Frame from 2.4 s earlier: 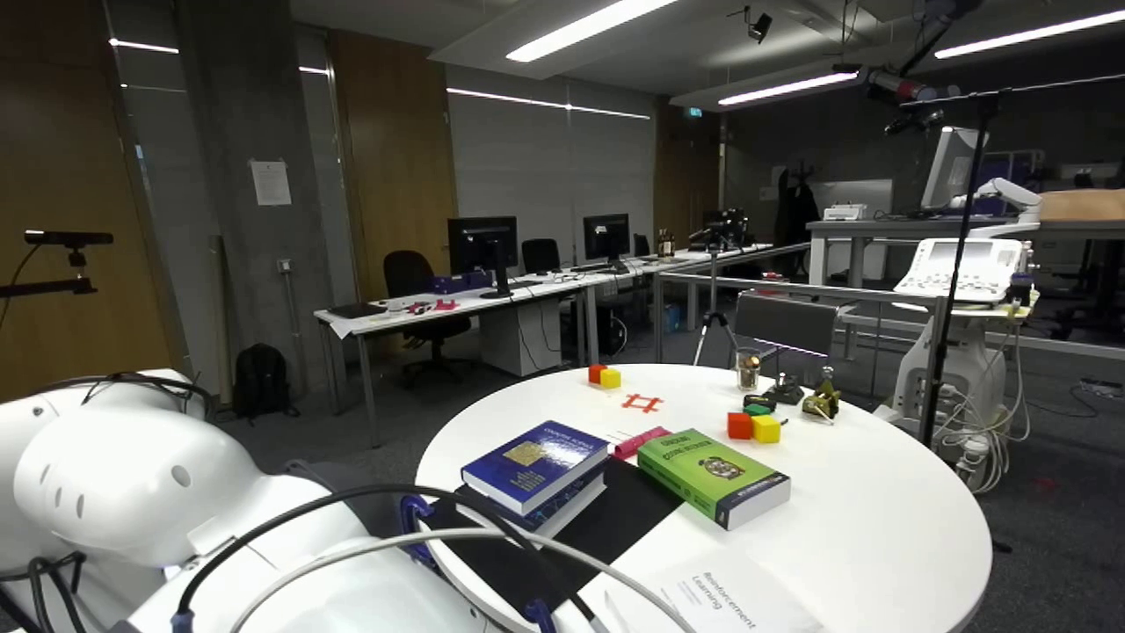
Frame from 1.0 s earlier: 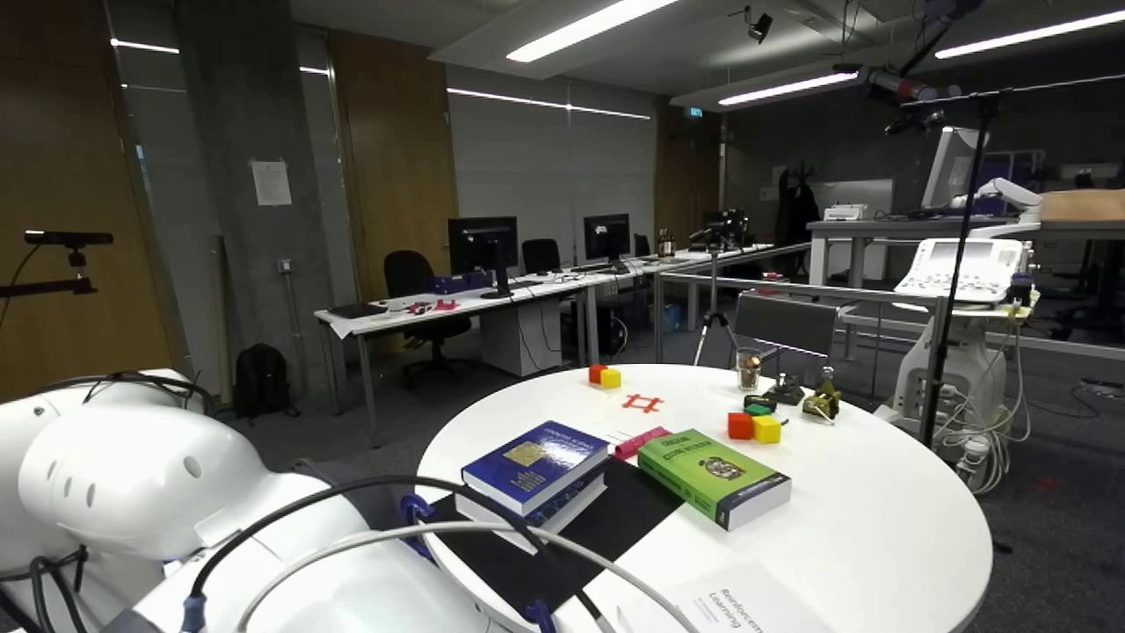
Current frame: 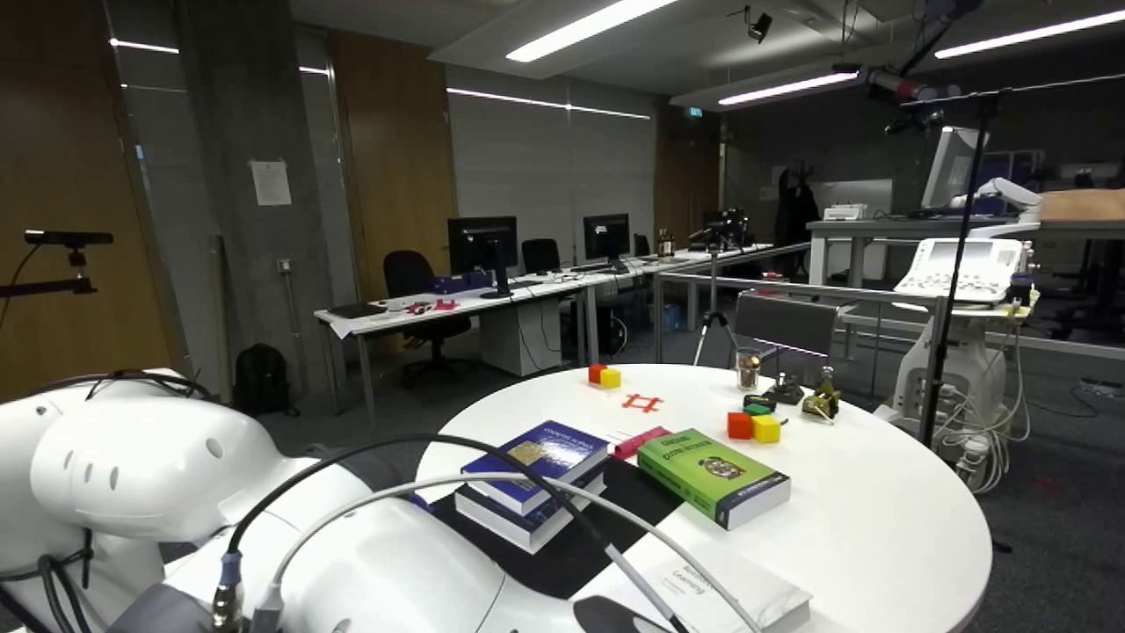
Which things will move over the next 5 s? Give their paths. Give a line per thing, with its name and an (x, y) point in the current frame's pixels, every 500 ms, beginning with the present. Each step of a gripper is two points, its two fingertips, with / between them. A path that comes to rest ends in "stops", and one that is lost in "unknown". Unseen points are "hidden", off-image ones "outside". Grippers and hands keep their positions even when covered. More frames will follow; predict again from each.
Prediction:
white book: (693, 600) (684, 578) (673, 557) (660, 537) (639, 516) (601, 490) (575, 473) (557, 460) (546, 453) (541, 453) (536, 452)
gripper: outside outside/(667, 624) (666, 624)/(659, 597) (664, 598)/(657, 572) (643, 558)/(636, 533) (611, 530)/(604, 506) (582, 512)/(575, 489) (550, 489)/(544, 467) (542, 475)/(537, 453) (531, 475)/(526, 454) (524, 476)/(518, 455)

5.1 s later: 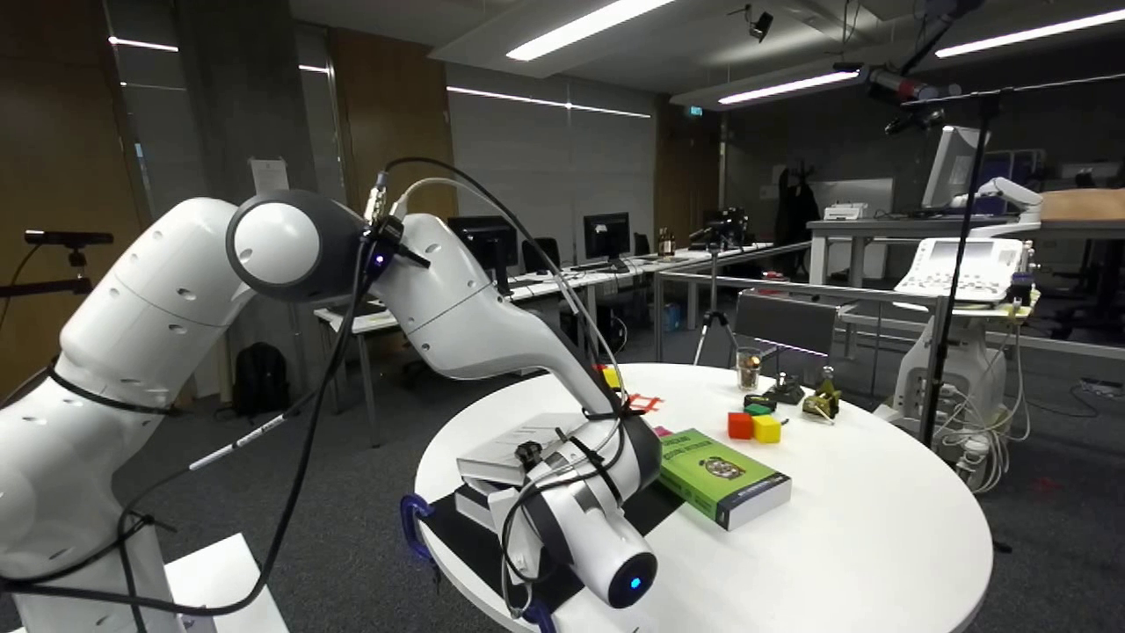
gripper: (523, 475)/(517, 455) (522, 472)/(517, 452) (522, 471)/(516, 451) (530, 475)/(520, 446) (550, 488)/(532, 446) (549, 495)/(529, 453) (538, 494)/(517, 451) (537, 499)/(512, 457) (549, 492)/(518, 453) (565, 490)/(527, 454) (548, 492)/(503, 464)

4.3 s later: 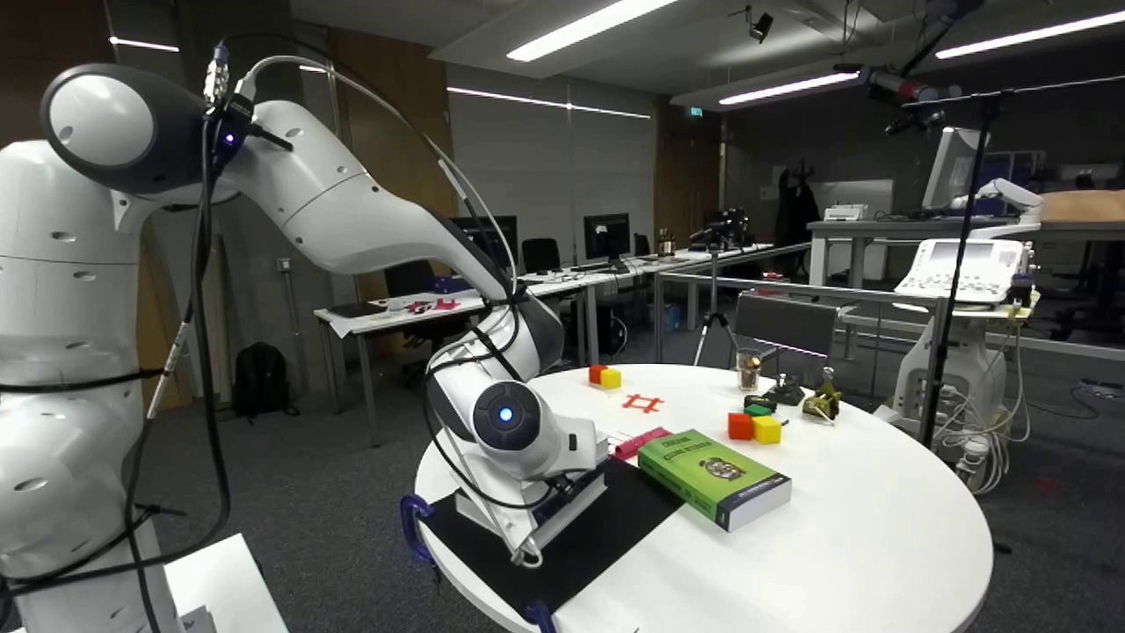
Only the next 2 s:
gripper: (563, 489)/(527, 452) (557, 494)/(514, 463) (530, 487)/(482, 463) (507, 468)/(457, 449) (486, 442)/(436, 427)

